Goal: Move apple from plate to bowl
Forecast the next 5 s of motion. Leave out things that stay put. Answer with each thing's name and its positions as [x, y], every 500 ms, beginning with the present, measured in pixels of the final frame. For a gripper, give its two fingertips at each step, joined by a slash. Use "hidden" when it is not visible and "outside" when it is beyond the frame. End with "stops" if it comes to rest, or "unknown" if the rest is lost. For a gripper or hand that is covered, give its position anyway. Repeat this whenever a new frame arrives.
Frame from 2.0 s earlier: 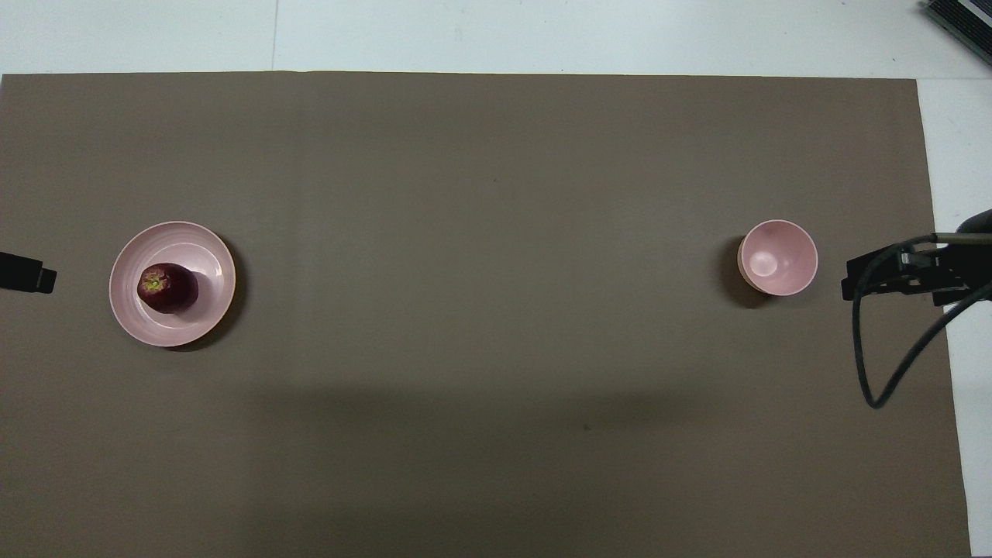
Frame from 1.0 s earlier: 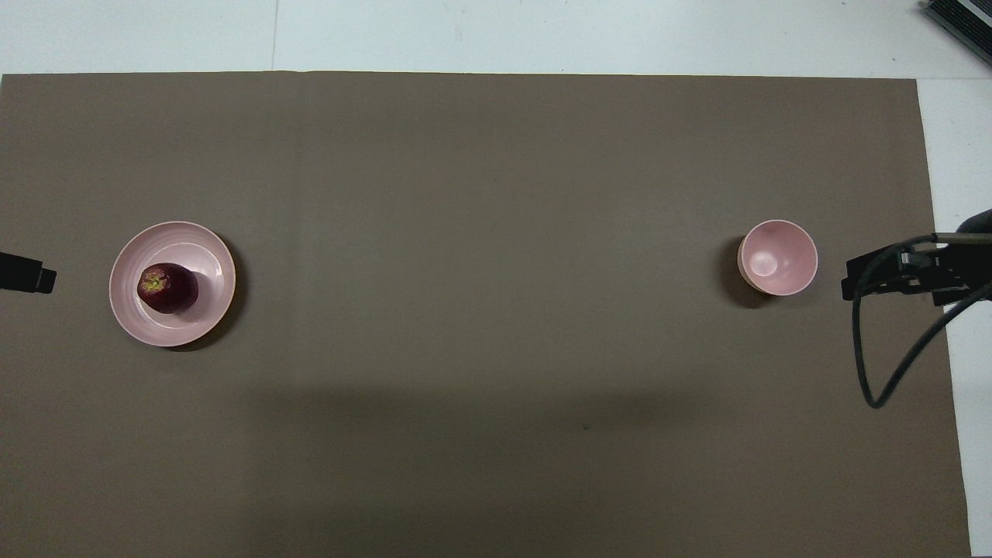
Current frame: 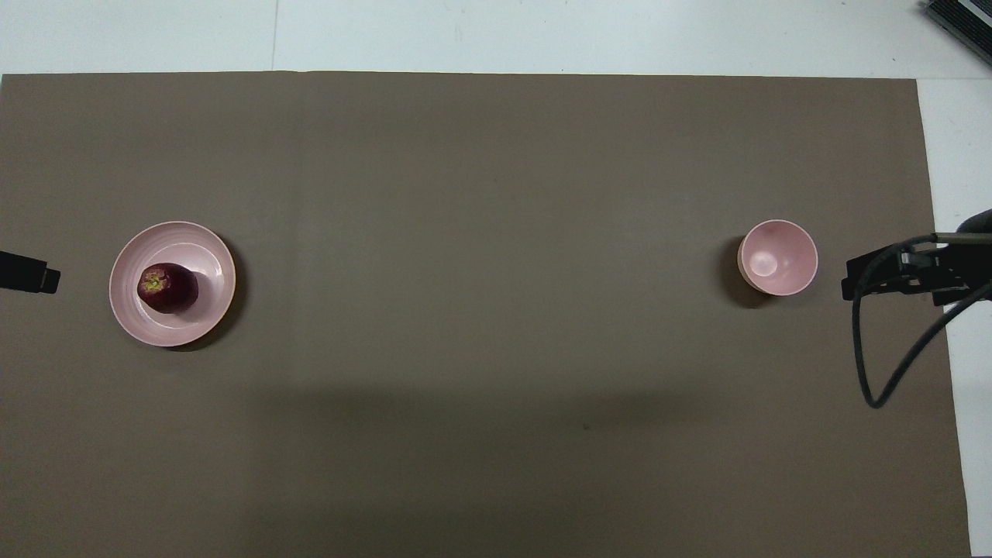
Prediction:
dark red apple: [167, 288] [167, 288] [167, 288] [167, 288] [167, 288] [167, 288] [167, 288] [165, 287] [191, 275] [264, 268] [349, 278]
robot's left gripper: [46, 281]/outside [46, 281]/outside [56, 276]/outside [109, 263]/[34, 243] [133, 290]/[69, 272] [165, 283]/[107, 267] [184, 280]/[127, 271] [180, 282]/[139, 276] [193, 269]/[151, 261] [283, 259]/[244, 256] [368, 265]/[332, 271]
robot's right gripper: [934, 296]/[849, 290] [934, 296]/[849, 290] [934, 296]/[849, 290] [934, 296]/[849, 290] [935, 297]/[849, 291] [932, 303]/[846, 297] [883, 311]/[804, 301] [787, 328]/[720, 307] [671, 350]/[620, 306] [558, 353]/[528, 291] [481, 326]/[471, 258]

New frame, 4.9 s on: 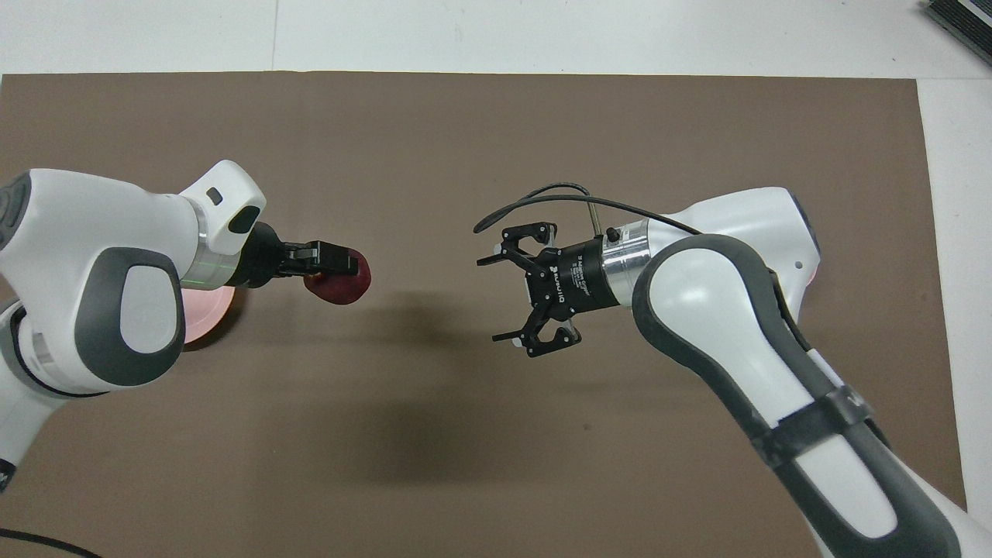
dark red apple: [336, 276] [390, 284] [424, 282] [432, 283] [432, 284] [426, 288] [440, 294] [497, 280] [580, 254] [682, 243] [772, 244]
robot's left gripper: [351, 263]/[315, 267] [403, 267]/[366, 277] [439, 263]/[402, 277] [445, 264]/[407, 278] [445, 264]/[407, 279] [450, 261]/[398, 280] [431, 257]/[376, 271] [348, 248]/[289, 251] [273, 247]/[213, 241] [187, 227]/[115, 214] [112, 230]/[26, 216]
robot's right gripper: [495, 334]/[481, 265] [462, 304]/[464, 239] [443, 315]/[442, 250] [436, 318]/[434, 252] [433, 311]/[431, 256] [427, 316]/[424, 261] [446, 321]/[437, 268] [509, 301]/[492, 252] [601, 266]/[573, 224] [691, 240]/[653, 210] [800, 237]/[757, 218]

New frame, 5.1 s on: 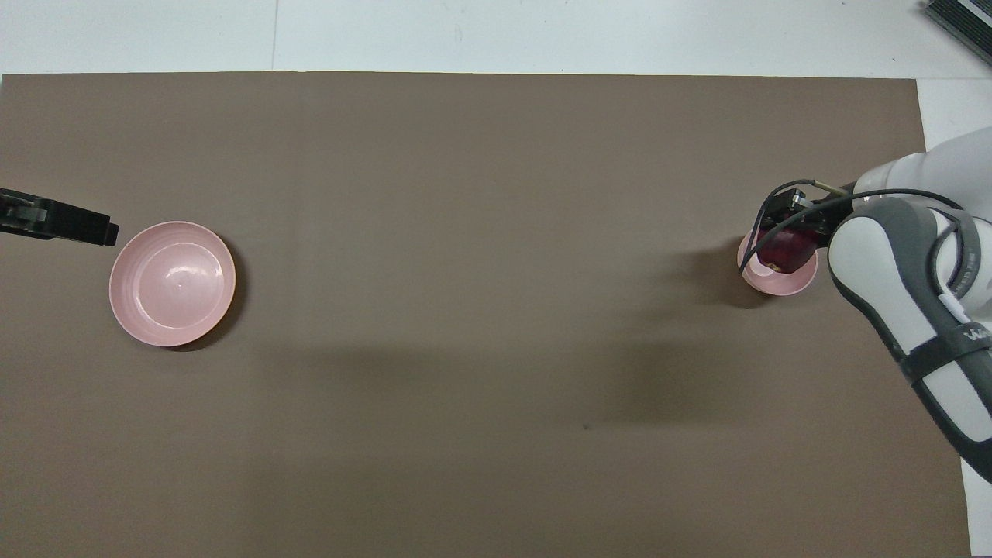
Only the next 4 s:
robot's left gripper: [107, 233]/[20, 219] [94, 245]/[4, 229] [72, 246]/outside [56, 264]/outside stops
robot's right gripper: [806, 241]/[763, 223] [803, 257]/[760, 242] [817, 249]/[763, 233] [868, 234]/[804, 228] [891, 262]/[814, 254] [925, 277]/[842, 270] [937, 286]/[852, 280] stops

